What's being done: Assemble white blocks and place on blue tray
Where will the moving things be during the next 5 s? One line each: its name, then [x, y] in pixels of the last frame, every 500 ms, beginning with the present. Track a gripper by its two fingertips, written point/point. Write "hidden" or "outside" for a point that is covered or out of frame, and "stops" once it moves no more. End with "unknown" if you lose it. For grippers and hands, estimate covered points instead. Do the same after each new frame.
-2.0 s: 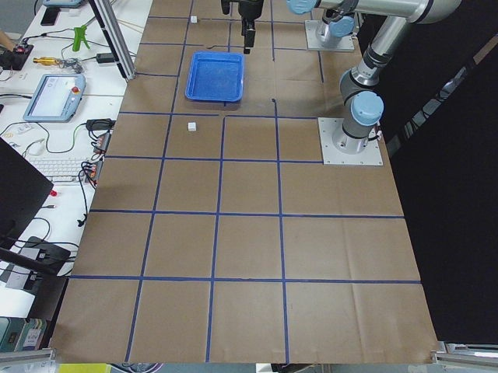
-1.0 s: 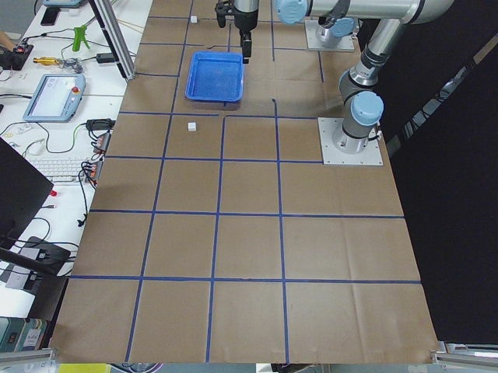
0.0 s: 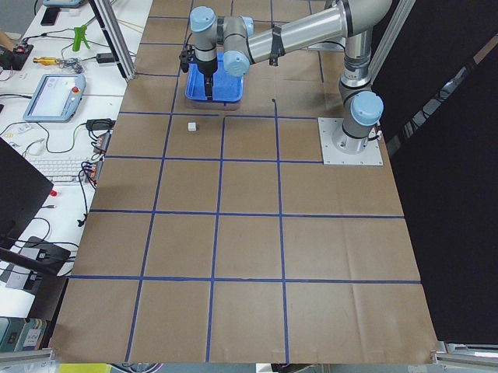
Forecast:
white block: [192, 127] [192, 127] [192, 127] [192, 126] [192, 126] [193, 110] [198, 95] [211, 81] [220, 72] [220, 73] [222, 76]
robot's left gripper: [210, 99]/[211, 83] [202, 119]/[203, 103] [196, 128]/[197, 112] [194, 133]/[195, 118] [193, 130]/[193, 123] [189, 123]/[190, 117] [199, 90]/[201, 85] [214, 74]/[218, 70] [217, 74]/[223, 72] [217, 74]/[224, 74] [219, 77]/[226, 78]

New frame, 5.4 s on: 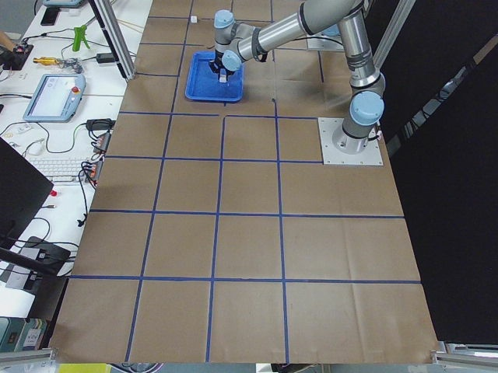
white block: [194, 19] [194, 19] [194, 19] [194, 19] [194, 19] [193, 18] [191, 14] [189, 10] [192, 14] [195, 27] [200, 50]
robot's left gripper: [220, 79]/[227, 80] [218, 79]/[230, 81] [213, 70]/[231, 71] [225, 48]/[245, 48] [244, 34]/[264, 31] [244, 37]/[261, 28] [241, 38]/[246, 23] [236, 48]/[235, 32] [236, 57]/[233, 41] stops
robot's right gripper: outside outside [205, 6]/[189, 6] [203, 19]/[188, 19] [203, 22]/[188, 21] [202, 22]/[190, 22] [198, 22]/[193, 22] [194, 15]/[188, 14] [195, 15]/[189, 15] [200, 30]/[194, 30] [204, 55]/[198, 54]

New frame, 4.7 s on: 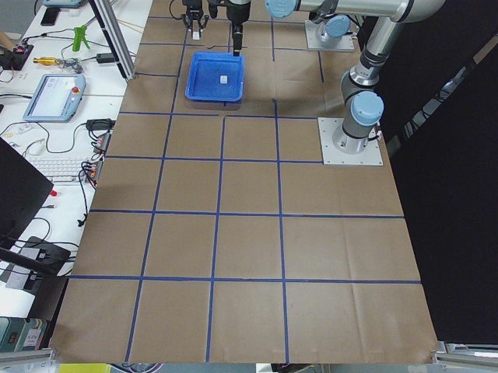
white block: [196, 35] [202, 54] [208, 60] [214, 66] [219, 70] [223, 72] [225, 74] stops
robot's right gripper: [201, 40]/[194, 39] [209, 63]/[202, 62] [221, 74]/[215, 73] [223, 74]/[216, 73] [223, 75]/[217, 74] [227, 78]/[221, 77] [230, 77]/[224, 76] [232, 78]/[225, 77] stops

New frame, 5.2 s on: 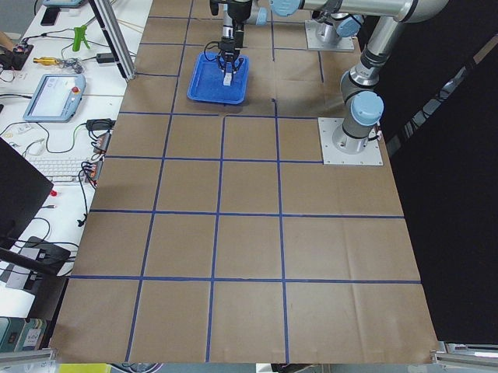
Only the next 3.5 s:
robot's right gripper: [232, 80]/[226, 79] [232, 80]/[225, 80] [231, 80]/[225, 80] [232, 80]/[224, 79] [234, 79]/[221, 77] [229, 66]/[212, 63] [224, 36]/[209, 32] [222, 9]/outside

